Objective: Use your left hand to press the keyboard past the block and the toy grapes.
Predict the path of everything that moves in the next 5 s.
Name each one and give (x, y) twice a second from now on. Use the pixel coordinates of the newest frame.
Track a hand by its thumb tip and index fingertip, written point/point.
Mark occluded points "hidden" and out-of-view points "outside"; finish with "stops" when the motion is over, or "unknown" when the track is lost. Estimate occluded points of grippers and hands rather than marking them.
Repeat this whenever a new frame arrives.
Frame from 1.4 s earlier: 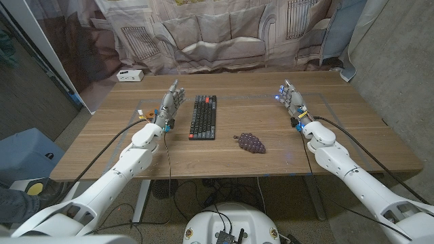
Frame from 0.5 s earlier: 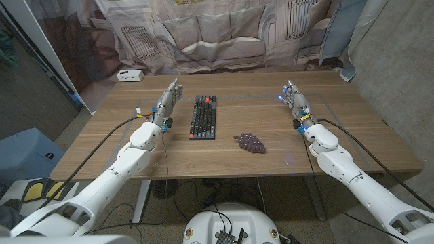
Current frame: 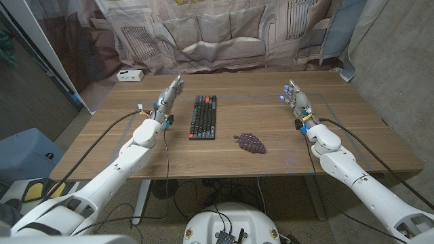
left robot hand: (179, 76)/(182, 81) (183, 75)/(182, 78) (187, 75)/(182, 75) (192, 76)/(183, 73) (197, 77)/(186, 73) (201, 76)/(189, 73) (205, 76)/(191, 74) (209, 77)/(194, 74) (211, 79)/(196, 77) (213, 83)/(198, 81) (215, 86)/(201, 84)
right robot hand: (291, 81)/(286, 86) (292, 81)/(288, 87) (294, 82)/(290, 87) (296, 83)/(291, 88) (297, 84)/(293, 89) (298, 86)/(294, 91) (300, 88)/(296, 93) stops

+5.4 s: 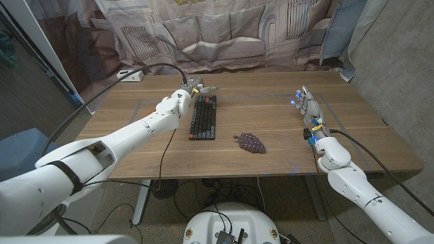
left robot hand: (218, 88)/(202, 87) (219, 91)/(203, 91) (219, 94)/(205, 94) (220, 96)/(205, 96) (220, 97)/(206, 98) (220, 97)/(206, 99) (220, 98)/(206, 100) (219, 98)/(206, 100) (219, 97)/(206, 98) (220, 96)/(206, 94) (220, 94)/(208, 89)

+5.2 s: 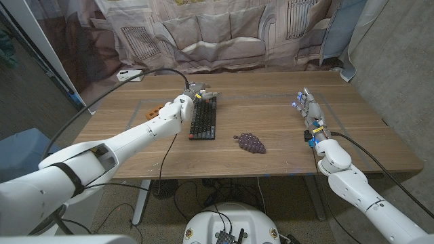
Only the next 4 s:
left robot hand: (219, 94)/(209, 87) (217, 91)/(208, 83) (216, 88)/(206, 82) (214, 85)/(204, 82) (211, 82)/(202, 82) (206, 78)/(201, 81) (201, 75)/(200, 80) (195, 75)/(198, 80) (191, 77)/(195, 81)

